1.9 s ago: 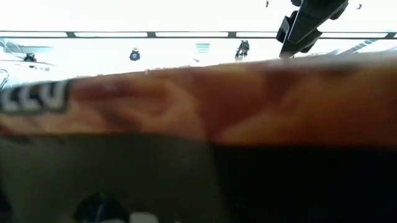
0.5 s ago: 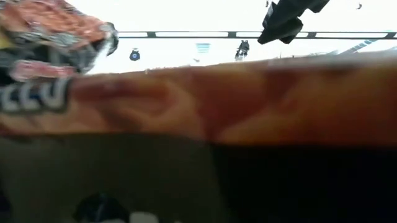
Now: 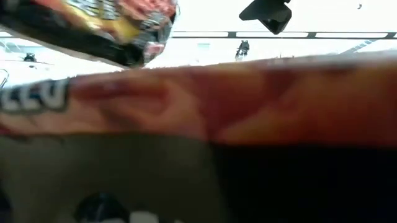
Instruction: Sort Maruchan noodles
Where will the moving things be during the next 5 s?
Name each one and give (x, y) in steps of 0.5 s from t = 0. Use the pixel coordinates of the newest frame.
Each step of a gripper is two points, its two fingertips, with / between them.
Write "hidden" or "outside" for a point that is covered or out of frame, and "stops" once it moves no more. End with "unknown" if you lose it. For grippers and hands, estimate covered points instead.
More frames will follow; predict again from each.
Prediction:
black Fire Noodle packet: (90, 15) (145, 23) (194, 30) (216, 29) (239, 28) (245, 28) (255, 28) (271, 28) (290, 42) (300, 41) (297, 35)
robot's left gripper: (86, 2)/outside (143, 10)/outside (184, 18)/(193, 3) (213, 18)/(223, 5) (216, 19)/(225, 7) (219, 15)/outside (218, 15)/outside (220, 25)/(234, 11) (234, 44)/(246, 37) (256, 34)/(267, 24) (264, 45)/(272, 33)
robot's right gripper: (244, 5)/(239, 24) outside/(238, 25) outside/(234, 28) (247, 10)/(234, 42) (246, 21)/(235, 46) (248, 21)/(241, 37) (261, 43)/(256, 55) (278, 32)/(275, 42) (289, 45)/(287, 50) (300, 48)/(296, 53) (303, 42)/(298, 47)

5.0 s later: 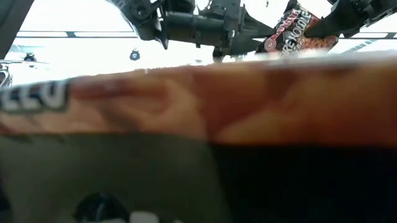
black Fire Noodle packet: (297, 35) (296, 31) (296, 26) (295, 32) (296, 41) (306, 55) hidden hidden hidden hidden hidden
robot's left gripper: (264, 45)/(272, 33) (270, 38)/(275, 25) (271, 37)/(273, 29) (270, 42)/(272, 37) (267, 47)/(269, 43) (288, 67)/(292, 61) (293, 86)/(298, 82) (294, 94)/(300, 91) (290, 98)/(296, 95) (290, 96)/(299, 92) (292, 80)/(300, 76)
robot's right gripper: (303, 42)/(298, 47) (298, 31)/(292, 35) (297, 30)/(292, 35) (308, 40)/(300, 52) (320, 29)/(316, 41) (327, 38)/(324, 45) (325, 41)/(321, 47) (321, 48)/(317, 53) (317, 60)/(313, 63) (320, 54)/(316, 58) (324, 51)/(317, 55)

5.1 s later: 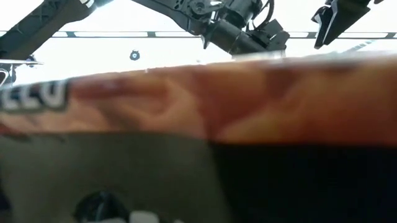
robot's left gripper: (289, 80)/(297, 76) (236, 69)/(242, 61) (207, 45)/(211, 26) (186, 18)/outside (206, 4)/outside outside outside outside outside outside outside
robot's right gripper: (324, 51)/(316, 54) (324, 51)/(315, 54) (322, 53)/(312, 55) (315, 53)/(302, 53) (285, 44)/(285, 52) (318, 47)/(317, 64) outside outside outside outside outside

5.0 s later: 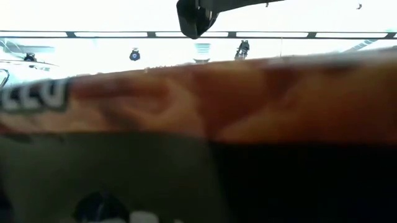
yellow Maruchan ramen packet: hidden hidden hidden hidden hidden hidden hidden hidden hidden (324, 46) (290, 54)
robot's left gripper: outside (296, 2)/outside (289, 16)/outside (288, 17)/outside (288, 18)/outside (287, 15)/outside outside outside (210, 4)/outside (213, 2)/outside (224, 10)/outside
robot's right gripper: outside outside outside outside outside outside outside outside outside (335, 55)/(317, 57) (307, 65)/(292, 65)

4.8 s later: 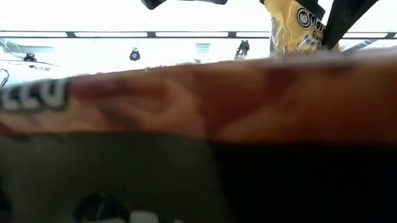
yellow Maruchan ramen packet: (303, 50) (274, 61) (259, 71) (248, 68) (240, 67) (237, 67) (236, 69) (237, 69) (238, 69) (239, 69) (214, 56)
robot's left gripper: outside (222, 31)/(233, 22) (222, 39)/(234, 32) (231, 29)/(242, 21) (230, 36)/(241, 29) (226, 46)/(238, 39) (222, 56)/(233, 50) (224, 56)/(230, 52) (225, 55)/(231, 52) (225, 56)/(231, 53) (205, 37)/(209, 33)
robot's right gripper: (317, 62)/(301, 62) (287, 72)/(276, 70) (275, 79)/(266, 78) (263, 77)/(254, 75) (251, 73)/(243, 71) (247, 72)/(240, 69) (245, 71)/(238, 68) (247, 72)/(239, 69) (250, 72)/(238, 68) (275, 43)/(260, 48) (290, 28)/(278, 38)

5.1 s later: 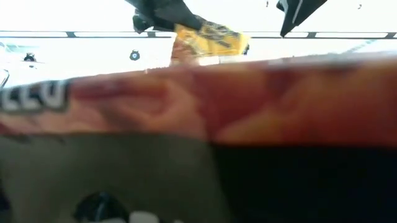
yellow Maruchan ramen packet: (208, 53) (143, 61) (121, 62) (99, 64) (78, 65) hidden hidden hidden hidden hidden hidden
clear plastic bin: (16, 96) (16, 96) (14, 96) (13, 96) (11, 96) (15, 97) (19, 98) (26, 99) stops
robot's left gripper: (195, 32)/(199, 28) (135, 41)/(136, 35) (99, 57)/(98, 50) (85, 66)/(83, 60) (75, 50)/(72, 43) (64, 72)/(63, 65) (67, 92)/(68, 88) (61, 105)/(62, 101) (67, 81)/(72, 77) (82, 68)/(88, 63) (92, 68)/(98, 62)

